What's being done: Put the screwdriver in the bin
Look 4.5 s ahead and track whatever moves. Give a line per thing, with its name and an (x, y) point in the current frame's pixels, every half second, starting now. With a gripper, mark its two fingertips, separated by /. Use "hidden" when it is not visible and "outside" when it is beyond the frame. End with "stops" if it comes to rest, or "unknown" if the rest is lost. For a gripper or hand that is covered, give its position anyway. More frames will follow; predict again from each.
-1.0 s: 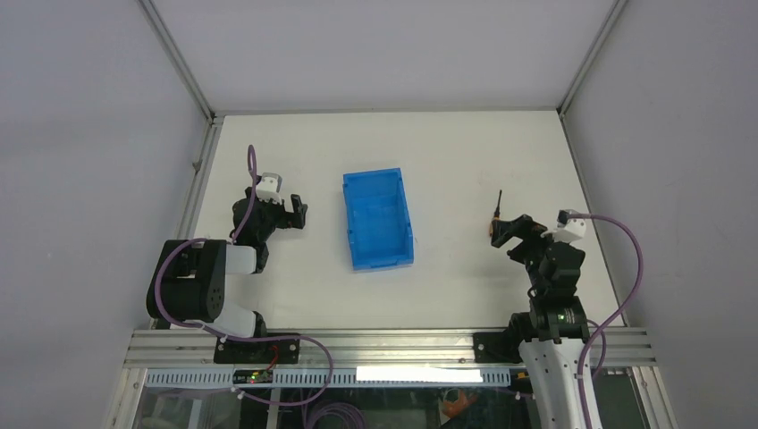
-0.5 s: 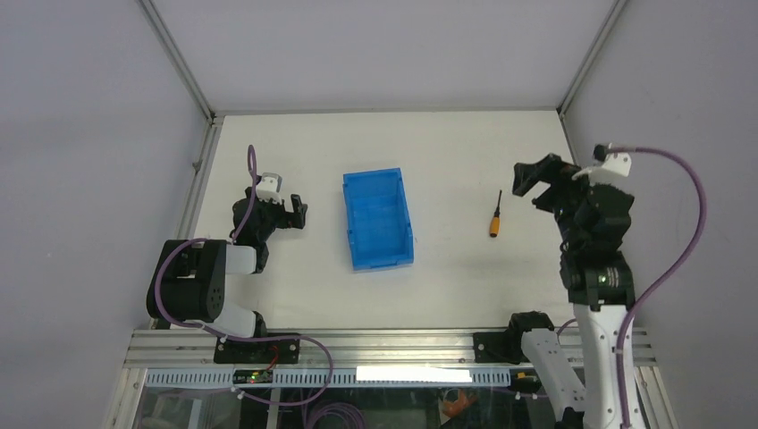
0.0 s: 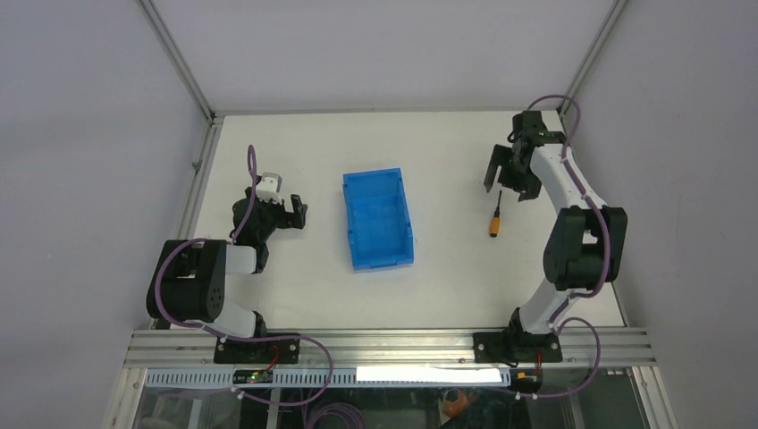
orange-handled screwdriver: (496, 214) (496, 214) (449, 207) (400, 200) (382, 218) (379, 224) stops
robot's right gripper: (491, 188)/(520, 197) (491, 224)/(502, 227) (504, 218)/(507, 218) (408, 204)/(412, 203) (381, 228)/(385, 227) (378, 237)/(385, 235) (376, 235)/(385, 233) (369, 201)/(404, 191) (455, 220)/(490, 220) (460, 231)/(494, 234)

